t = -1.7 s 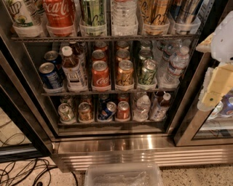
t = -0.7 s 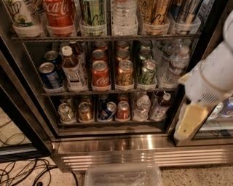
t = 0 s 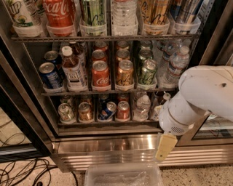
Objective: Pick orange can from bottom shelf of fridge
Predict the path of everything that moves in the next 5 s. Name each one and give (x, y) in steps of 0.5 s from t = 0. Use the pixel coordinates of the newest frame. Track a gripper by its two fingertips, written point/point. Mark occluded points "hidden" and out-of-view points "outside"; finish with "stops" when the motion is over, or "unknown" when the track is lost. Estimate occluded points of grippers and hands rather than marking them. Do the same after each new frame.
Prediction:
robot gripper: (155, 109)/(158, 161) (153, 109)/(154, 162) (145, 120)/(140, 172) (132, 121)/(125, 168) (125, 121)/(116, 167) (122, 121)/(111, 166) (118, 120)/(106, 165) (114, 121)/(96, 163) (112, 119)/(91, 158) (111, 116)/(87, 153) (110, 116)/(84, 152)

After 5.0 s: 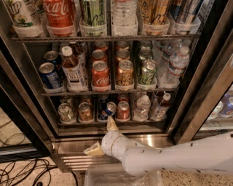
robot gripper: (110, 116)/(84, 152) (102, 124)/(75, 160) (100, 125)/(72, 161) (101, 124)/(73, 158) (98, 122)/(68, 153) (95, 120)/(64, 149) (97, 120)/(62, 145) (100, 121)/(65, 144) (102, 122)/(67, 144) (96, 117)/(71, 131) (91, 114)/(74, 122)

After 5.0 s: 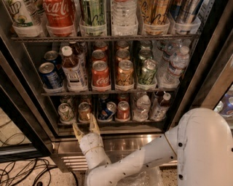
robot gripper: (91, 114)/(74, 122) (98, 112)/(68, 127) (99, 112)/(68, 127) (97, 113)/(70, 125) (95, 113)/(73, 123) (94, 113)/(74, 121) (92, 112)/(73, 120) (92, 110)/(73, 117) (95, 108)/(76, 114) stops

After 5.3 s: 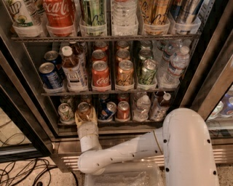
orange can: (85, 112) (85, 111) (85, 111) (84, 112) (82, 112) (82, 113) (88, 119) (95, 124) (102, 129) (108, 122) (106, 122)
orange can: (86, 101) (86, 101) (86, 101) (86, 102) (86, 102) (86, 105) (85, 110) stops
robot gripper: (92, 107)/(76, 112) (92, 107)/(76, 112) (92, 107)/(76, 112) (92, 107)/(75, 111) (91, 106)/(73, 110) (90, 107)/(73, 112) (96, 114)/(78, 119) (103, 119)/(85, 126) (111, 125)/(92, 132) (117, 117)/(99, 126) (115, 116)/(98, 128)

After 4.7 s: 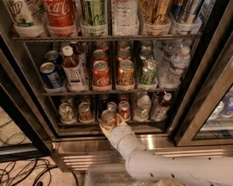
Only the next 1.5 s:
orange can: (109, 120) (105, 123) (104, 125) (103, 127)
robot gripper: (118, 114)/(100, 124) (113, 117)/(97, 129) (111, 119)/(95, 132) (110, 121)/(94, 134)

